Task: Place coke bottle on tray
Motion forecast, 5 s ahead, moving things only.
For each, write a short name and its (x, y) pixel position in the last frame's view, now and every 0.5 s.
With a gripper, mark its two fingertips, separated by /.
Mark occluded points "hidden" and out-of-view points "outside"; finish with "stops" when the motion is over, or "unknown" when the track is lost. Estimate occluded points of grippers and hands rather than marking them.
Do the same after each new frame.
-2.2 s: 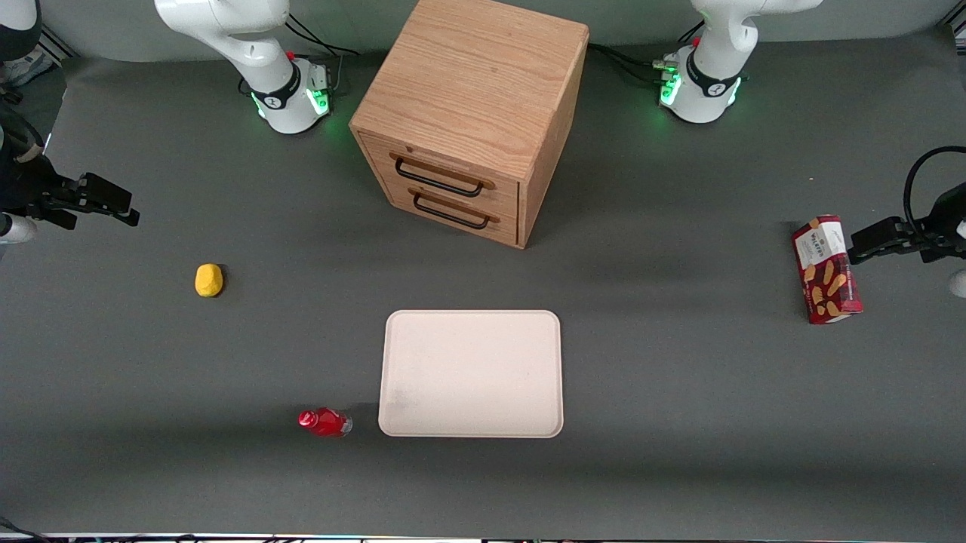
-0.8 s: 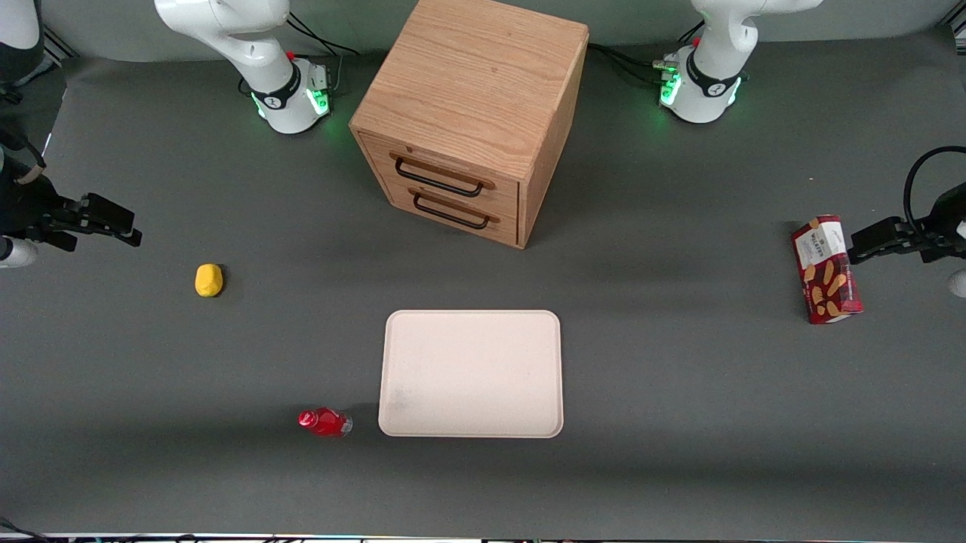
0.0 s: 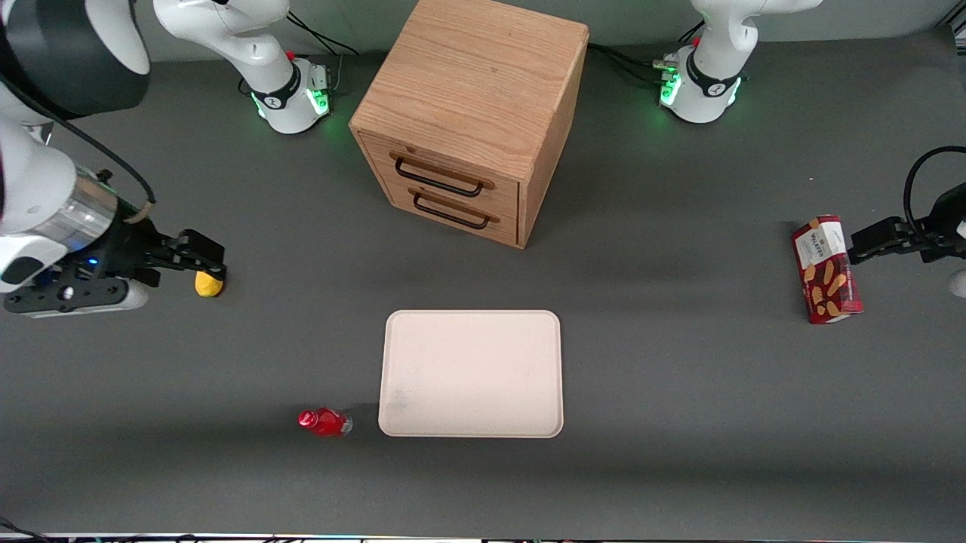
red coke bottle: (326, 422) (326, 422) (326, 422) (326, 422) (326, 422) (326, 422) (326, 422) (326, 422) (327, 422) (321, 418) (291, 389)
left gripper: (222, 281)/(226, 267) (263, 313)/(267, 300) (279, 333)/(282, 319) (289, 367)/(292, 352) (303, 395)/(306, 379) (317, 416)/(321, 398) (326, 425)/(330, 406) (324, 428)/(330, 408) (315, 425)/(320, 412) (307, 419)/(311, 409) (273, 389)/(277, 377)

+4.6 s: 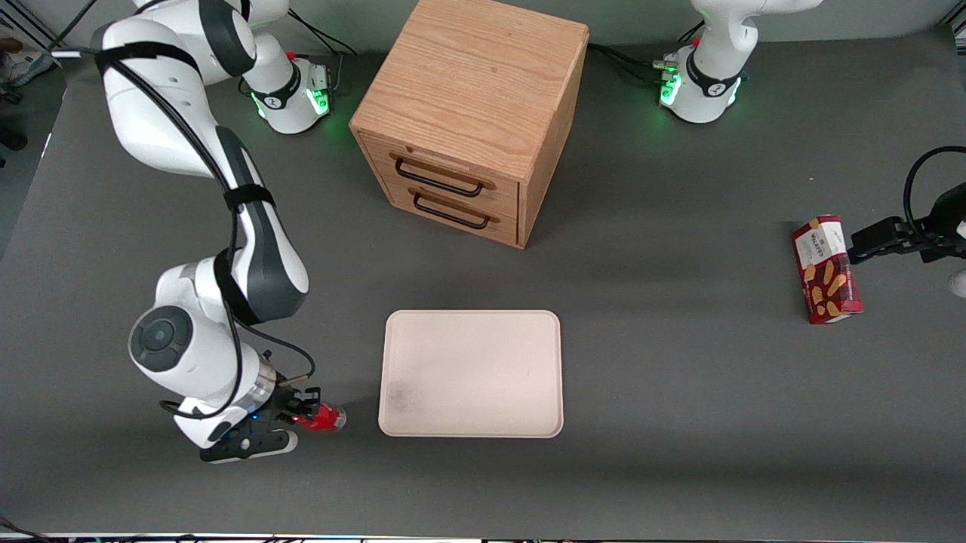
red coke bottle: (318, 416) (282, 380) (253, 339) (292, 316) (343, 323) (386, 338) (401, 370) (400, 380) stops
left gripper: (305, 418)/(309, 407) (263, 379)/(267, 367) (229, 334)/(233, 322) (271, 310)/(276, 300) (329, 318)/(333, 308) (380, 336)/(383, 325) (400, 373)/(403, 361) (401, 384)/(404, 371) (405, 389)/(412, 372) (409, 394)/(418, 373) (383, 356)/(389, 337)

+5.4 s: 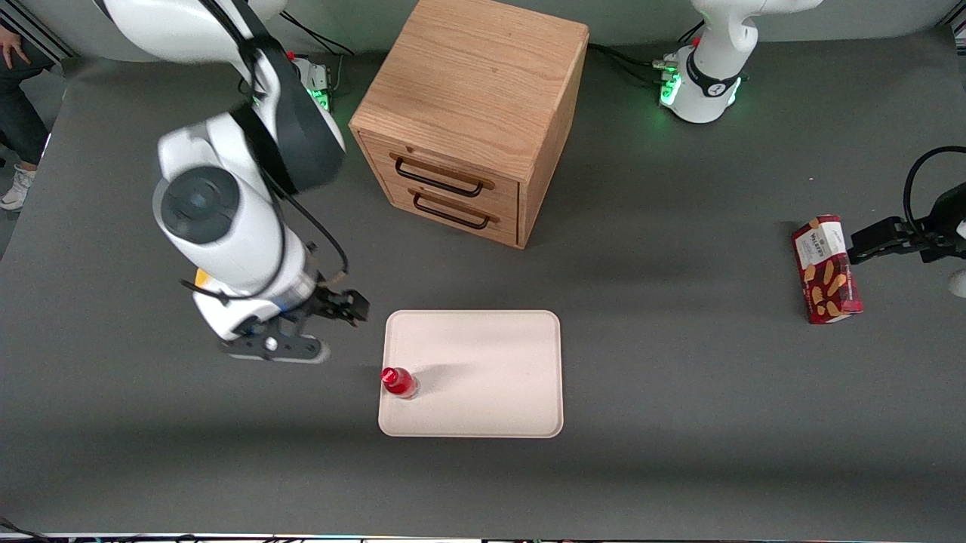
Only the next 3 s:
left gripper: (361, 324)/(365, 308) (291, 299)/(296, 285) (221, 275)/(226, 262) (166, 255)/(170, 243) (132, 240)/(136, 227) stops

